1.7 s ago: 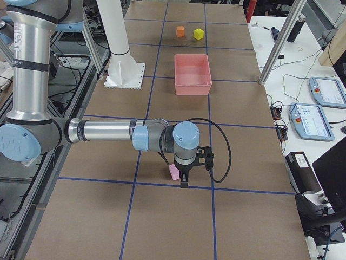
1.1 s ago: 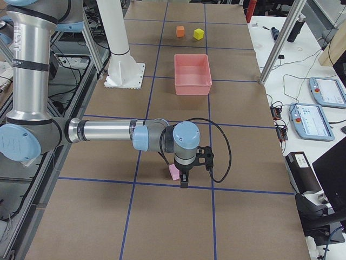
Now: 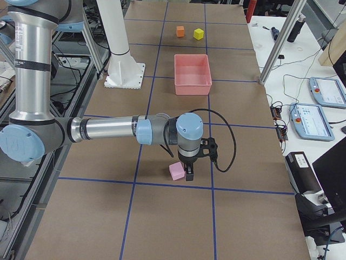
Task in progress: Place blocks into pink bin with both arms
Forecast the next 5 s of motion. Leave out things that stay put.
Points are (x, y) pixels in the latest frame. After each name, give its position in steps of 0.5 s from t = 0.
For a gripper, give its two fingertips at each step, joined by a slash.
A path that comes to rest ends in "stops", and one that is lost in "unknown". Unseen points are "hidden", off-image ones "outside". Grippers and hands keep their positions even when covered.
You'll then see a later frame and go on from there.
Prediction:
orange block: (180, 31) (180, 31) (180, 31) (180, 31) (180, 31) (180, 28) (182, 24) (187, 20) (190, 20) (192, 27) (193, 33)
robot's left gripper: outside (191, 6)/(192, 9) (185, 18)/(186, 23) (183, 23)/(184, 28) (181, 26)/(181, 31) (180, 28)/(180, 32) (181, 20)/(181, 22) (183, 15)/(184, 17) (191, 17)/(193, 18) (191, 28)/(195, 29) (193, 33)/(196, 34)
robot's right gripper: (186, 158)/(188, 177) (188, 157)/(190, 176) (188, 157)/(189, 176) (188, 157)/(189, 176) (188, 157)/(189, 176) (188, 155)/(190, 174) (196, 139)/(197, 157) (196, 124)/(196, 140) (194, 120)/(190, 133) (190, 123)/(184, 135) (184, 125)/(179, 137)

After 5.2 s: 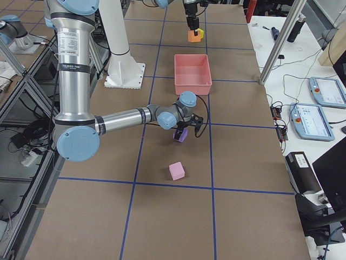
orange block: (194, 36) (193, 39) (190, 47) (186, 58) (183, 69) stops
purple block: (181, 135) (180, 135) (185, 131) (195, 124) (205, 117) (205, 99) (202, 77) (200, 67) (198, 67) (198, 70) (203, 81)
robot's left gripper: (193, 34)/(196, 35) (192, 38)/(195, 39) (190, 41)/(193, 43) (189, 55)/(192, 57) (187, 62)/(192, 66) (190, 49)/(195, 53) (203, 28)/(206, 33) (209, 14)/(210, 20) (205, 10)/(207, 17) (203, 11)/(207, 17) (201, 23)/(206, 29)
robot's right gripper: (183, 127)/(178, 138) (182, 129)/(177, 139) (184, 127)/(181, 135) (196, 121)/(192, 130) (207, 110)/(203, 120) (213, 90)/(210, 100) (208, 67)/(206, 76) (197, 61)/(195, 69) (195, 61)/(194, 69) (197, 63)/(196, 72) (197, 61)/(196, 72)

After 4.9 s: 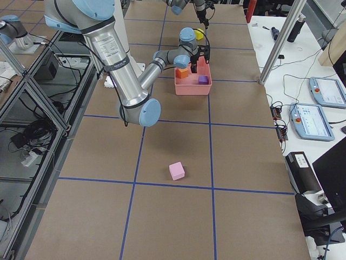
yellow block: (198, 34) hidden hidden hidden hidden (211, 25) (210, 32) (208, 39) (206, 46) (205, 53) (199, 62)
robot's left gripper: (201, 22)/(206, 28) (198, 26)/(202, 32) (195, 29)/(200, 34) (197, 30)/(200, 34) (202, 27)/(206, 30) (209, 23)/(213, 26) (210, 26)/(214, 28) (205, 37)/(210, 39) (204, 44)/(209, 46) (204, 48)/(209, 50) (199, 57)/(205, 59)
robot's right gripper: (197, 61)/(196, 72) (199, 60)/(198, 71) (204, 59)/(203, 71) (215, 61)/(214, 74) (226, 80)/(226, 95) (215, 119)/(219, 134) (198, 145)/(203, 160) (189, 156)/(195, 171) (182, 158)/(188, 172) (175, 164)/(181, 178) (174, 168)/(178, 178)

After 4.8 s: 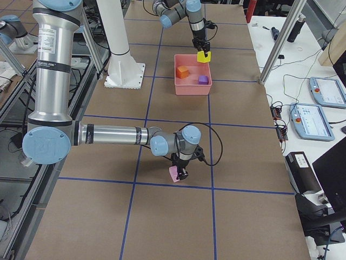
yellow block: (204, 57) (192, 71) (181, 84) stops
pink block: (177, 173) (182, 170) (187, 166) (205, 140) (208, 106) (210, 72) (200, 72) (190, 75) (185, 77) stops
robot's left gripper: (201, 54)/(206, 56) (196, 60)/(201, 63) (188, 60)/(196, 64) (194, 42)/(201, 48) (202, 23)/(205, 30) (203, 13)/(203, 20) (201, 11)/(199, 18) (198, 8)/(197, 14) (199, 3)/(198, 9) outside outside
robot's right gripper: (173, 167)/(178, 179) (176, 166)/(180, 176) (185, 161)/(189, 171) (202, 135)/(205, 145) (217, 94)/(217, 104) (210, 66)/(209, 75) (198, 57)/(197, 65) (196, 55)/(195, 65) (207, 66)/(206, 78) (213, 100)/(214, 115) (202, 142)/(205, 159)

